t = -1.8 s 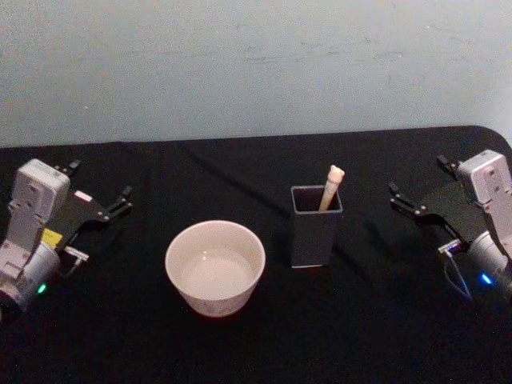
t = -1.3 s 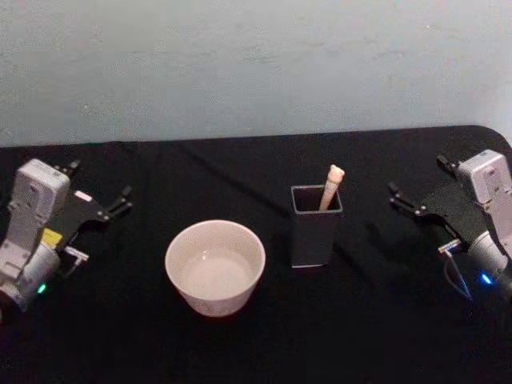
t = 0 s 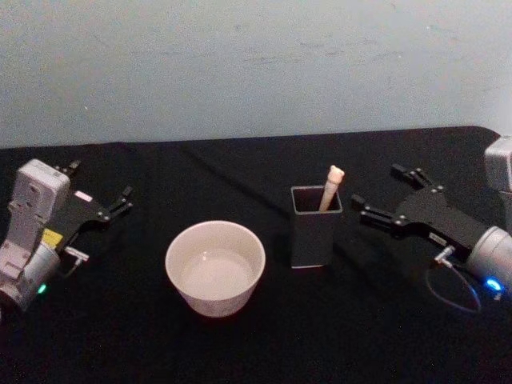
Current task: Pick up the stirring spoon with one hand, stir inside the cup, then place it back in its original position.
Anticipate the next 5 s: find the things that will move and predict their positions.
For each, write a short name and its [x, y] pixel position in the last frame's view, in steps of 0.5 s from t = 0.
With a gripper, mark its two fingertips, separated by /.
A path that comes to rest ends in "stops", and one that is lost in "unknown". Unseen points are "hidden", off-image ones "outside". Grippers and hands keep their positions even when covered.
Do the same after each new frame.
metal spoon with cream handle: [321, 214] [321, 214] [321, 214] [321, 214] [321, 214] [322, 214] [324, 213] [324, 207] [323, 201] [323, 168] [308, 148]
robot's right gripper: [358, 199]/[396, 169] [321, 192]/[357, 165] [311, 184]/[347, 162] [313, 182]/[350, 161] [314, 182]/[350, 162] [317, 179]/[344, 163] [327, 174]/[337, 169] [328, 174]/[336, 169] [328, 163]/[336, 159] [337, 126]/[345, 123] [328, 85]/[335, 83]

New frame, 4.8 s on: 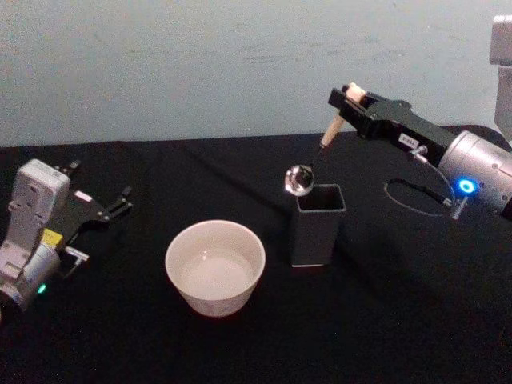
metal spoon with cream handle: [323, 144] [286, 154] [249, 214] [235, 242] [229, 239] [225, 229] [223, 224] [230, 246] [223, 263] [209, 245] [218, 230]
robot's right gripper: [337, 94]/[345, 92] [294, 106]/[302, 103] [249, 167]/[257, 161] [233, 200]/[240, 193] [208, 218]/[215, 210] [196, 198]/[204, 191] [222, 175]/[230, 169] [243, 200]/[250, 193] [225, 231]/[231, 223] [197, 209]/[205, 202] [216, 178]/[224, 172]

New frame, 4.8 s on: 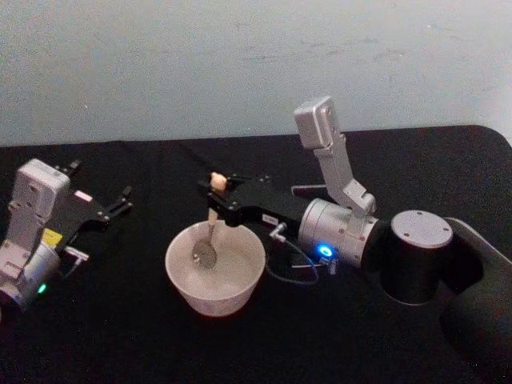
metal spoon with cream handle: [211, 224] [229, 239] [244, 249] [242, 238] [241, 227] [239, 233] [232, 255] [211, 247] [222, 233] [245, 232] [235, 250]
robot's right gripper: [204, 185]/[212, 179] [238, 184]/[245, 178] [234, 219]/[241, 211] [205, 213]/[212, 206] [213, 181]/[222, 175] [238, 187]/[246, 181] [227, 224]/[234, 216] [203, 208]/[211, 202] [211, 187]/[219, 181] [239, 194]/[246, 187] [230, 210]/[237, 203]

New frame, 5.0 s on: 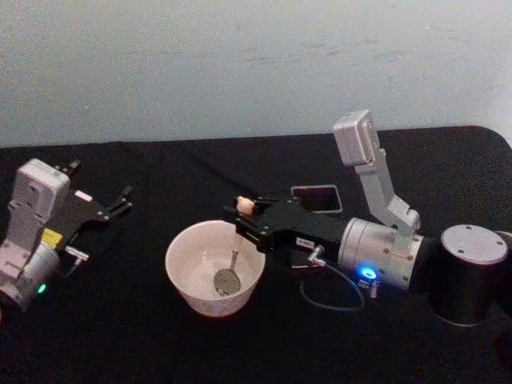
metal spoon with cream handle: [235, 250] [233, 238] [247, 208] [273, 175] [307, 146] [331, 150] [328, 168] [324, 186] [320, 199] [317, 209] [317, 214]
robot's right gripper: [230, 210]/[237, 203] [228, 197]/[236, 191] [242, 172]/[250, 166] [276, 124]/[284, 121] [321, 97]/[329, 96] [354, 100]/[362, 99] [357, 116]/[365, 114] [334, 137]/[342, 134] [320, 165]/[328, 161] [318, 176]/[326, 172] [320, 178]/[328, 174]

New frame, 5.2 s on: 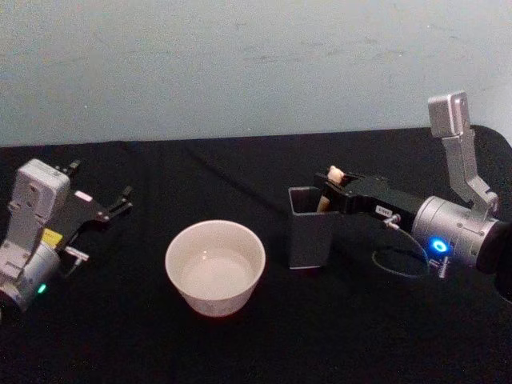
robot's right gripper: [321, 178]/[329, 174] [322, 178]/[330, 175] [322, 178]/[330, 175] [314, 180]/[334, 171] [308, 183]/[342, 169] [330, 131]/[370, 121] [356, 146]/[404, 135] [348, 198]/[394, 182] stops

